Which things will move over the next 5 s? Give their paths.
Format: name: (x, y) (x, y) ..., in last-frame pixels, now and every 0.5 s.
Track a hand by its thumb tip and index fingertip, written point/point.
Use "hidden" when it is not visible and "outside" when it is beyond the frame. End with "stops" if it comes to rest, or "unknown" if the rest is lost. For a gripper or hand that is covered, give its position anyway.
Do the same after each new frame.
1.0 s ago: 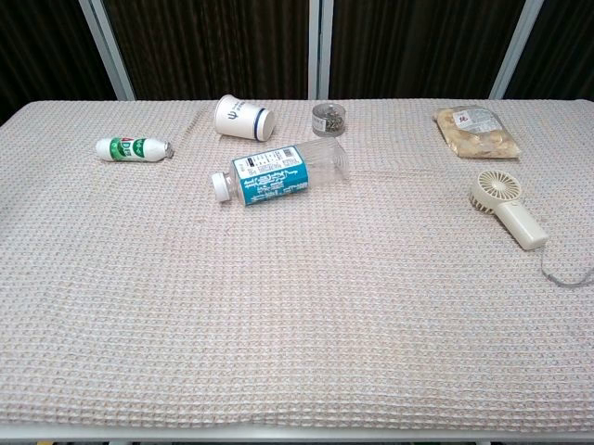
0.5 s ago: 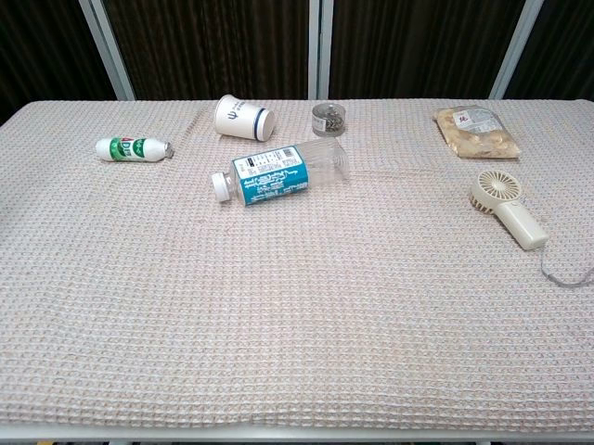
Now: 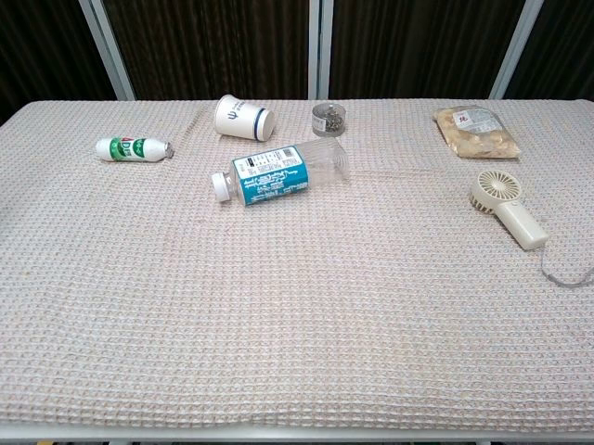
right robot hand: outside outside outside (590, 209)/(574, 166) (570, 225)/(533, 187) (563, 233)/(517, 198) (559, 235)/(513, 201) (557, 241)/(512, 203) (564, 228)/(519, 189) outside outside

